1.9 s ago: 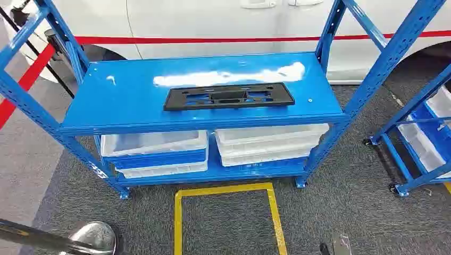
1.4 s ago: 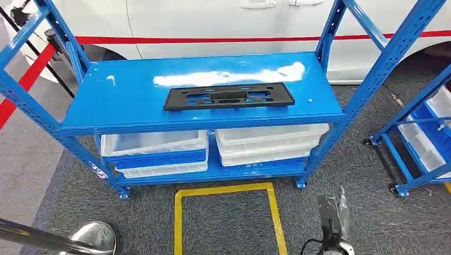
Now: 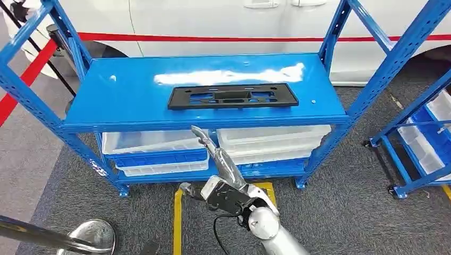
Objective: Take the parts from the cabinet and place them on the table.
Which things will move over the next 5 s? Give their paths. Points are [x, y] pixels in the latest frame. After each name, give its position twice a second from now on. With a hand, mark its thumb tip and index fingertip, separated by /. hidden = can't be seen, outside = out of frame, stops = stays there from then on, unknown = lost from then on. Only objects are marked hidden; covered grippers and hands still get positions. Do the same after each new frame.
black license plate holder: [233, 97] [223, 95] [230, 95] [221, 99] [233, 106] [221, 118] [232, 132] [222, 147] [230, 157] [223, 160] [219, 161]
right robot hand: [181, 186]/[192, 127] [182, 181]/[198, 121] [188, 174]/[208, 113] [197, 170]/[215, 109] [202, 166]/[221, 108] [209, 164]/[228, 107] [211, 165]/[228, 110] [211, 168]/[227, 115] [212, 172]/[226, 121] [213, 174]/[225, 122] [199, 175]/[196, 127]

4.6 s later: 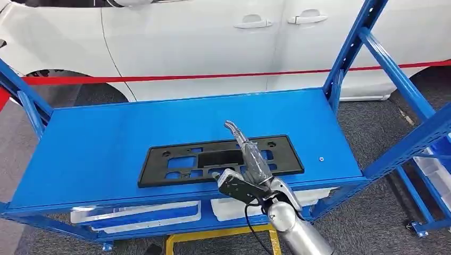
black license plate holder: [221, 161] [219, 161] [217, 161] [226, 161] [220, 162] [227, 161] [226, 158] [225, 154] [222, 152] [227, 150] [231, 146]
right robot hand: [214, 174]/[225, 123] [196, 175]/[189, 129] [178, 176]/[154, 135] [176, 174]/[148, 132] [182, 178]/[158, 136] [197, 181]/[177, 142] [211, 177]/[193, 139] [223, 173]/[207, 136] [229, 171]/[214, 134] [231, 169]/[218, 133] [234, 162]/[225, 137]

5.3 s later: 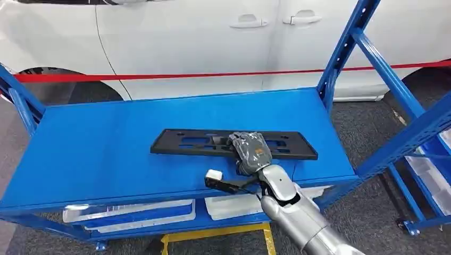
black license plate holder: [233, 144] [202, 149] [180, 169] [175, 175] [177, 177] stops
right robot hand: [236, 158]/[229, 139] [215, 163]/[203, 142] [202, 182]/[186, 161] [199, 187]/[183, 166] [201, 188]/[186, 167] [203, 188]/[189, 167] [204, 186]/[192, 165] [205, 185]/[193, 163] [206, 184]/[194, 162] [206, 184]/[196, 162] [205, 183]/[198, 162]

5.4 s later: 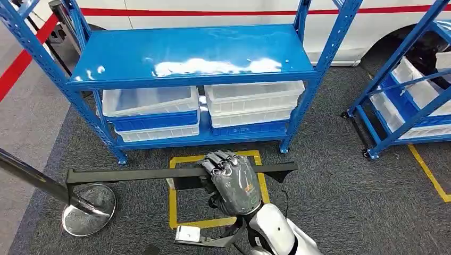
black license plate holder: [183, 175] [209, 175] [221, 170] [257, 163] [296, 156] [333, 156] [347, 158] [352, 159] [355, 160] [357, 160] [360, 161]
right robot hand: [205, 183]/[199, 163] [228, 186]/[230, 167] [256, 194]/[262, 173] [279, 200]/[291, 177] [303, 206]/[319, 183] [323, 208]/[342, 191] [335, 209]/[354, 195] [341, 211]/[360, 197] [344, 212]/[363, 199] [346, 213]/[366, 200] [348, 213]/[368, 200]

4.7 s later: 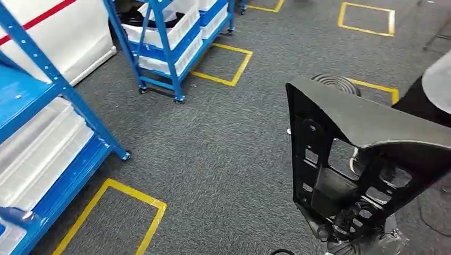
black license plate holder: [359, 161] [360, 161] [362, 160] [364, 160] [364, 159] [364, 161] [362, 162] [360, 163] [361, 161] [360, 161] [330, 162]
right robot hand: [347, 213]/[367, 200] [349, 212]/[368, 200] [351, 211]/[370, 199] [353, 211]/[371, 199] [353, 211]/[371, 198] [353, 212]/[371, 199] [351, 213]/[369, 200] [349, 213]/[368, 200] [349, 212]/[367, 198] [348, 211]/[366, 198] [332, 211]/[348, 198]

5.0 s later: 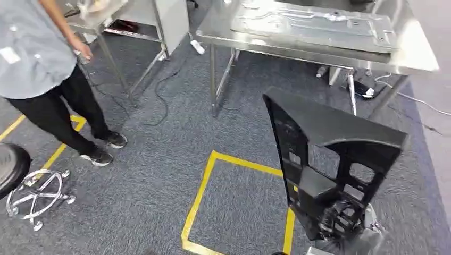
black license plate holder: [330, 162] [312, 165] [295, 168] [279, 171] [269, 173] [267, 171] [263, 164] [258, 157] [242, 152] [211, 149] [178, 139]
right robot hand: [332, 211]/[348, 198] [320, 210]/[335, 197] [308, 209]/[323, 195] [300, 209]/[314, 194] [294, 208]/[308, 193] [293, 206]/[307, 191] [291, 202]/[305, 185] [289, 195]/[303, 177] [283, 185]/[297, 165] [268, 175]/[278, 150] [246, 159]/[250, 137]

